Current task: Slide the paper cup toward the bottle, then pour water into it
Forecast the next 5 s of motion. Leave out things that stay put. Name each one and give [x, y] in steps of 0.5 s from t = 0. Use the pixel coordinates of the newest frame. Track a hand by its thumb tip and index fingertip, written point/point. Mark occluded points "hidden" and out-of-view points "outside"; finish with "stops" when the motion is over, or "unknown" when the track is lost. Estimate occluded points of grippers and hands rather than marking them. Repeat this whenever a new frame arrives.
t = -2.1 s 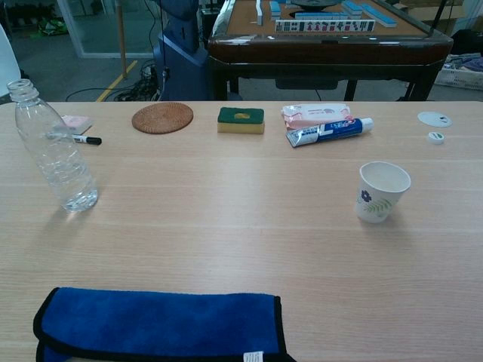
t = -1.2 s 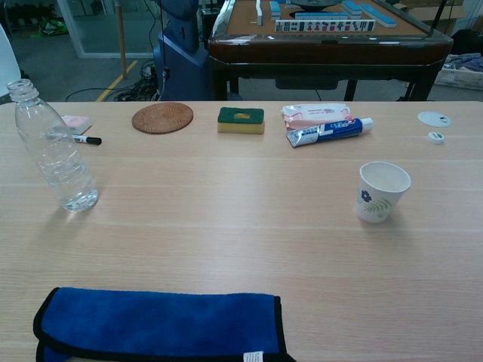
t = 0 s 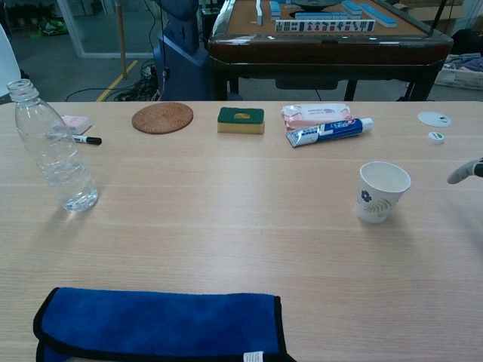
white paper cup with floral print: [381, 192] [381, 192] [374, 192] [348, 189] [322, 187] [294, 185] [268, 183] [250, 180] [237, 178] [225, 179] [212, 179]
right robot hand: [481, 195]/[450, 181] [467, 198]/[423, 189] [434, 201]/[394, 195] [405, 202]/[367, 196] [374, 200]/[339, 197] [344, 203]/[311, 201] [315, 205]/[285, 204] [296, 200]/[266, 198] [280, 200]/[251, 197] [268, 202]/[240, 200] [254, 202]/[227, 200]

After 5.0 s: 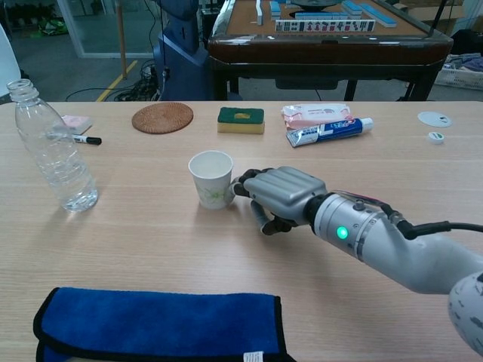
white paper cup with floral print: [212, 179] [203, 179] [195, 179] [185, 179] [168, 183] [152, 187] stops
right robot hand: [254, 202]/[227, 200] [245, 202]/[220, 199] [236, 204]/[212, 202] [227, 200]/[203, 198] [211, 203]/[186, 201] [196, 208]/[172, 205] [214, 195]/[188, 195] [280, 173]/[251, 162] [364, 171]/[329, 142] [450, 165]/[417, 130] [481, 164]/[474, 124]

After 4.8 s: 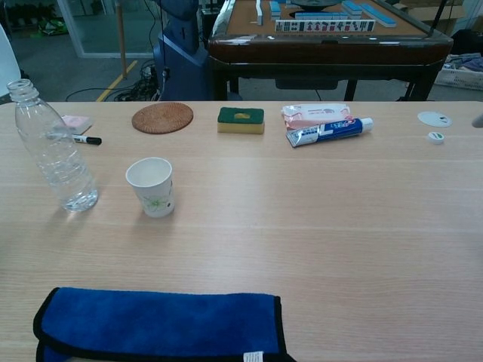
clear plastic water bottle: [54, 149] [54, 149] [54, 149] [54, 149] [54, 149] [54, 149] [58, 149] [65, 149] [68, 149] [68, 149] [67, 143]
left robot hand: outside outside outside outside [21, 161]/[23, 103] [53, 162]/[51, 110] [71, 163]/[66, 120] [84, 166]/[76, 130] [93, 169]/[80, 136] [95, 171]/[81, 138] [97, 164]/[82, 131]

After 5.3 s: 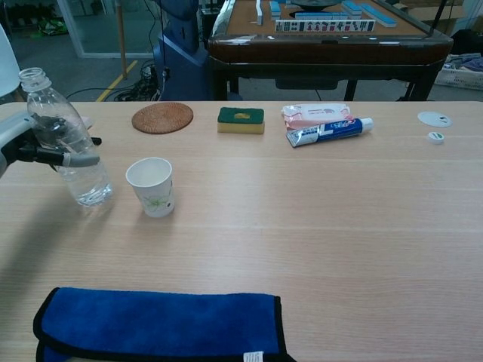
clear plastic water bottle: [67, 140] [84, 125] [94, 133] [75, 134] [63, 142] [56, 147] [58, 149] [62, 150] [66, 152] stops
left robot hand: [98, 159]/[82, 127] [112, 155]/[100, 108] [114, 165]/[112, 114] [91, 163]/[96, 113] [76, 171]/[90, 122] [67, 175]/[86, 127] [66, 177]/[87, 131] [67, 178]/[90, 134] [66, 180]/[92, 137] [65, 183]/[91, 142] [60, 182]/[89, 141]

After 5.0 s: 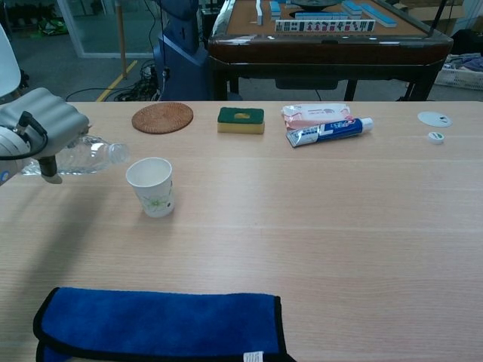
clear plastic water bottle: [66, 155] [69, 155] [70, 152] [69, 150] [70, 149] [72, 148] [75, 148] [77, 153] [82, 159] [88, 157] [82, 143]
left robot hand: [60, 182]/[89, 141] [60, 181]/[91, 142] [58, 178]/[90, 141] [56, 176]/[89, 140] [55, 175]/[89, 140] [56, 173]/[91, 139] [58, 173]/[94, 140] [65, 180]/[95, 143] [76, 187]/[98, 146] [97, 186]/[99, 143] [103, 172]/[92, 130]

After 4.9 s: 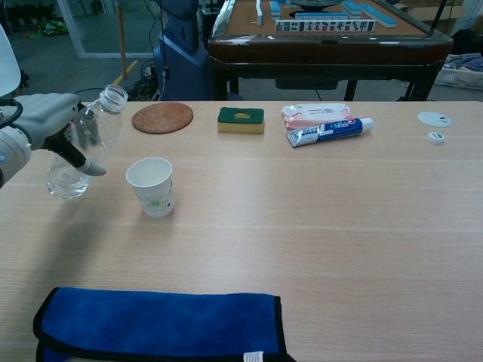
clear plastic water bottle: [85, 143] [71, 146] [62, 144] [58, 151] [59, 153] [61, 151] [69, 140] stops
left robot hand: [105, 172]/[94, 130] [96, 171]/[82, 134] [91, 164]/[71, 132] [87, 169]/[66, 138] [90, 169]/[68, 140] [90, 170]/[71, 139] [88, 174]/[76, 137] [88, 176]/[77, 136] [89, 179]/[77, 136] [83, 178]/[71, 131] [75, 180]/[64, 127]

